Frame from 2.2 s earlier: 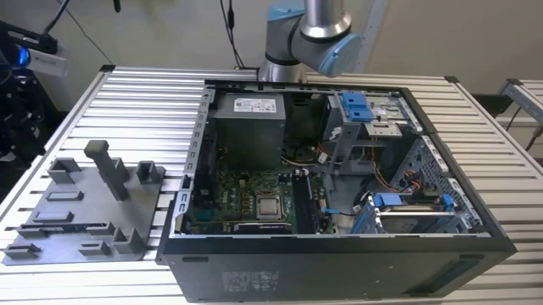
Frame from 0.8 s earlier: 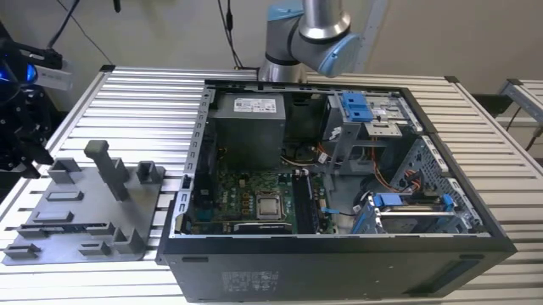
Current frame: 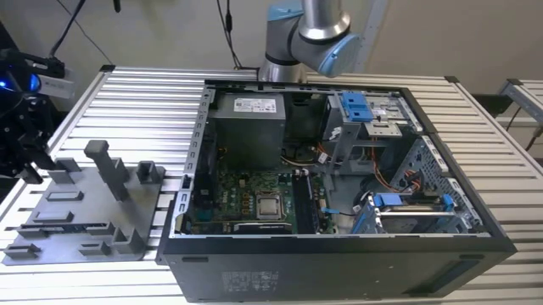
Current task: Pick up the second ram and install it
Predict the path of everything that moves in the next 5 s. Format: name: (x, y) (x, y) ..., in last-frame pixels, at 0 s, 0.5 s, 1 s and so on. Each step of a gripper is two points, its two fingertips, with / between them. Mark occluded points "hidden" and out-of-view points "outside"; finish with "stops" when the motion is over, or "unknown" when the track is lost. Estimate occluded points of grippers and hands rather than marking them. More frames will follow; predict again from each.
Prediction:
gripper: (44, 173)/(34, 187) (47, 177)/(36, 192) (49, 183)/(38, 197) (50, 189)/(40, 203) (51, 196)/(41, 210) (53, 202)/(43, 217) (55, 205)/(46, 220) (57, 208)/(49, 222) (59, 211)/(51, 225) (60, 213)/(52, 228) (63, 216)/(55, 231)

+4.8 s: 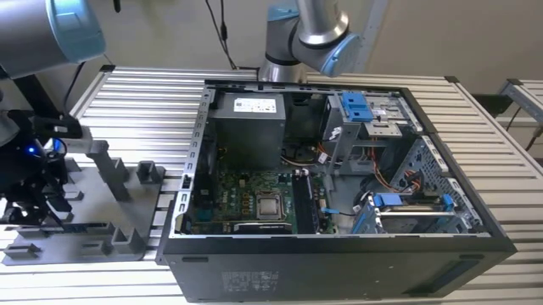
gripper: (62, 215)/(54, 230) (64, 217)/(56, 232) (65, 220)/(58, 234) (67, 222)/(60, 236) (68, 224)/(61, 238) (68, 224)/(61, 239) (68, 224)/(61, 239) (67, 225)/(61, 238) (66, 228)/(63, 236) stops

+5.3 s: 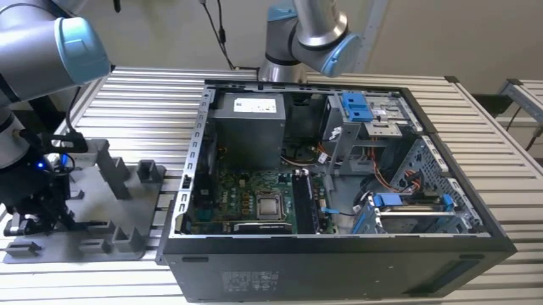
RAM stick: (65, 227) (65, 227) (65, 227) (64, 225) (61, 222) (59, 219) (56, 216) (54, 214) (52, 211) (49, 208) (47, 205)
gripper: (65, 231)/(64, 233) (65, 231)/(64, 233) (65, 231)/(64, 233) (63, 229)/(62, 231) (60, 226)/(59, 228) (57, 223)/(56, 225) (54, 220)/(53, 222) (52, 218)/(51, 220) (49, 215)/(48, 217) (47, 212)/(46, 214) (44, 210)/(43, 212)

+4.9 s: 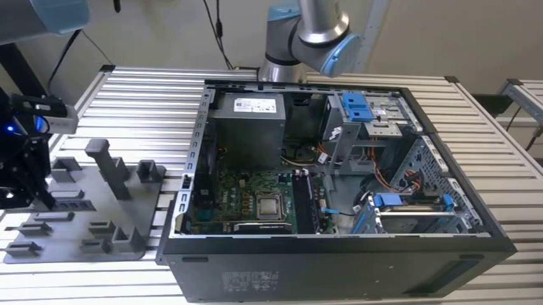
RAM stick: (48, 206) (45, 203) (43, 200) (40, 197) (36, 194) (33, 190) (29, 185) (25, 181) (20, 175) (14, 169) (8, 162)
gripper: (45, 210)/(43, 212) (42, 208)/(41, 210) (39, 204)/(38, 207) (36, 201)/(34, 203) (32, 197)/(31, 200) (28, 193)/(27, 196) (24, 189)/(23, 191) (19, 184)/(18, 187) (14, 179)/(12, 181) (7, 172)/(6, 174) (1, 166)/outside

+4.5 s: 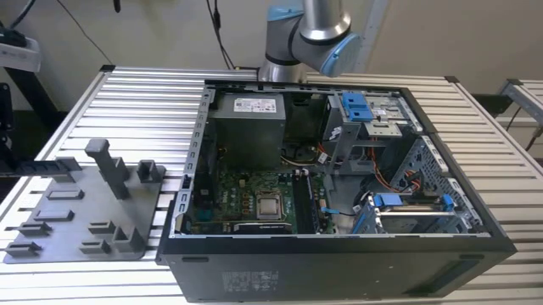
RAM stick: (14, 169) (8, 162) (4, 155) (0, 148) (0, 143) (0, 139) (0, 134) stops
gripper: (7, 172)/(6, 174) (1, 166)/outside outside outside outside outside outside stops

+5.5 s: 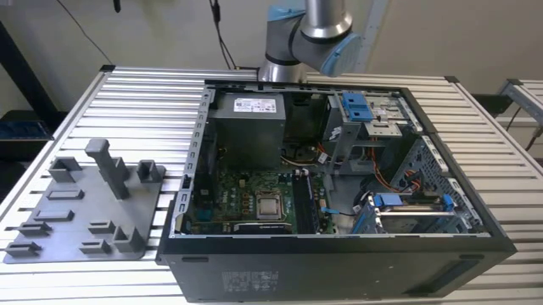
RAM stick: (0, 130) (1, 130) (10, 130) (22, 130) (36, 130) (49, 130) (63, 130) (76, 130) (90, 130) (104, 131) (120, 131)
gripper: outside outside (4, 134)/(2, 136) (19, 134)/(17, 136) (34, 134)/(32, 136) (48, 134)/(46, 136) (62, 133)/(60, 136) (77, 133)/(75, 135) (91, 133)/(90, 135) (106, 133)/(105, 135) (121, 133)/(120, 135)

